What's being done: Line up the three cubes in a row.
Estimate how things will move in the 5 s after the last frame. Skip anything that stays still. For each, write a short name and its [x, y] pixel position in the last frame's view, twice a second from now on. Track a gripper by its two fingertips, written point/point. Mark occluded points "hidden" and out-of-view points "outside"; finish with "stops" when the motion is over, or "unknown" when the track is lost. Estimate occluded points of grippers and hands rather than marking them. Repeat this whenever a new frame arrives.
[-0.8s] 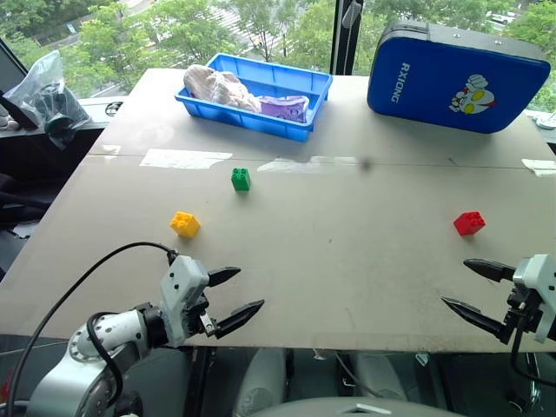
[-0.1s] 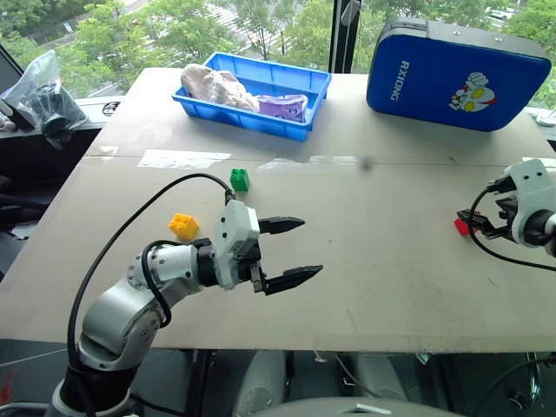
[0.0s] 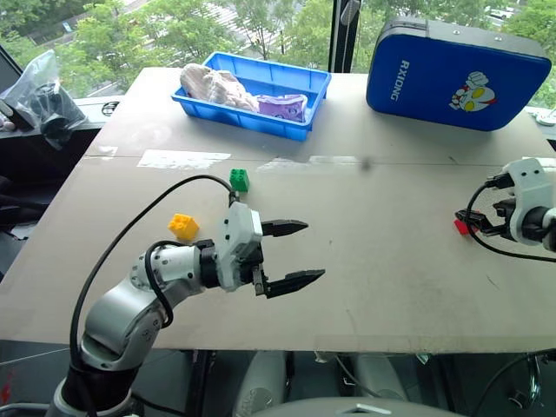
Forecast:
red cube: [469, 223] [466, 221] [441, 222] [402, 225] [362, 228] [354, 228] [358, 228] stops
green cube: [238, 180] [238, 180] [238, 180] [238, 180] [238, 180] [238, 180] [238, 180] [238, 180] [237, 179] [236, 178] [262, 202]
left gripper: [308, 225]/[326, 271] [313, 229]/[329, 278] [304, 237]/[321, 286] [286, 247]/[304, 295] [268, 258]/[287, 304] [244, 249]/[268, 286] [220, 198]/[250, 222] [218, 165]/[247, 178] [223, 171]/[246, 179] [228, 176]/[246, 181] [258, 195]/[271, 209]
right gripper: [468, 218]/[455, 213] [459, 217]/[453, 219] [433, 217]/[431, 225] [396, 218]/[396, 231] [359, 218]/[360, 237] [346, 206]/[348, 235] [373, 191]/[363, 237] [405, 190]/[384, 244] [411, 193]/[387, 248] [417, 195]/[391, 253] [416, 209]/[391, 264]

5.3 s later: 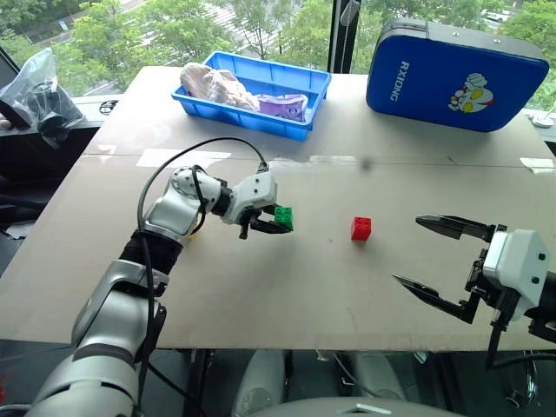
green cube: [283, 219] [292, 222] [296, 224] stops
yellow cube: [183, 226] hidden hidden hidden [183, 226] [183, 226] [187, 220] [211, 209] [237, 222] stops
left gripper: [282, 208]/[292, 230] [291, 212]/[298, 234] [264, 202]/[277, 222] [228, 187]/[249, 205] [193, 182]/[222, 197] [169, 215]/[203, 223] [178, 217]/[201, 224] [208, 202]/[223, 217] [236, 211]/[243, 234] [241, 209]/[244, 235] [246, 206]/[245, 237]
right gripper: [415, 219]/[391, 274] [414, 227]/[393, 282] [409, 226]/[389, 283] [401, 226]/[384, 284] [393, 225]/[378, 285] [383, 224]/[371, 281] [388, 226]/[375, 283] stops

